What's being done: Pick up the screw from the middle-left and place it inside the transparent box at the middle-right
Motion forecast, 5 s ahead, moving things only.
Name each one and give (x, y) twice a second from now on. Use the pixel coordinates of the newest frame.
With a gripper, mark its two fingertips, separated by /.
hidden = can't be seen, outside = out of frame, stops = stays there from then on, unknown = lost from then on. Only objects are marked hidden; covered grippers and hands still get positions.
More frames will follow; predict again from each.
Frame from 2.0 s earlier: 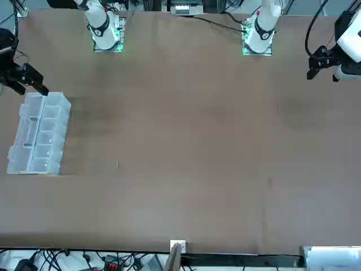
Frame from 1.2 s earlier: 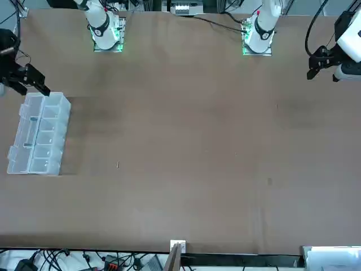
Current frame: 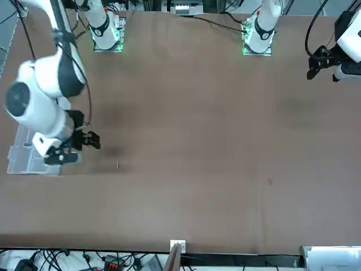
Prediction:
left gripper: (99, 148)/(80, 150) (108, 154)/(90, 156) (116, 160)/(101, 162) (120, 167)/(108, 167) (123, 169)/(112, 168) (123, 169)/(113, 168) (124, 169)/(114, 169) (125, 170)/(116, 169) (125, 169)/(117, 169) stops

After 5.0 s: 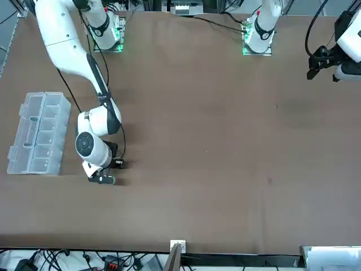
left gripper: (123, 168)/(120, 168) (123, 167)/(120, 167) (123, 167)/(120, 167) (123, 167)/(120, 167) (123, 167)/(120, 167) (115, 166)/(113, 166) (92, 160)/(90, 160) (64, 151)/(61, 151) (47, 144)/(44, 145) (40, 139)/(37, 140) (44, 141)/(41, 141)

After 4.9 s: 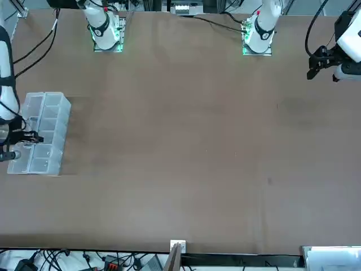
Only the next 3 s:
left gripper: (43, 141)/(41, 141) (47, 141)/(43, 141) (40, 141)/(26, 143) (33, 132)/(13, 136) (37, 119)/(14, 124) (51, 107)/(27, 111) (59, 93)/(35, 97)

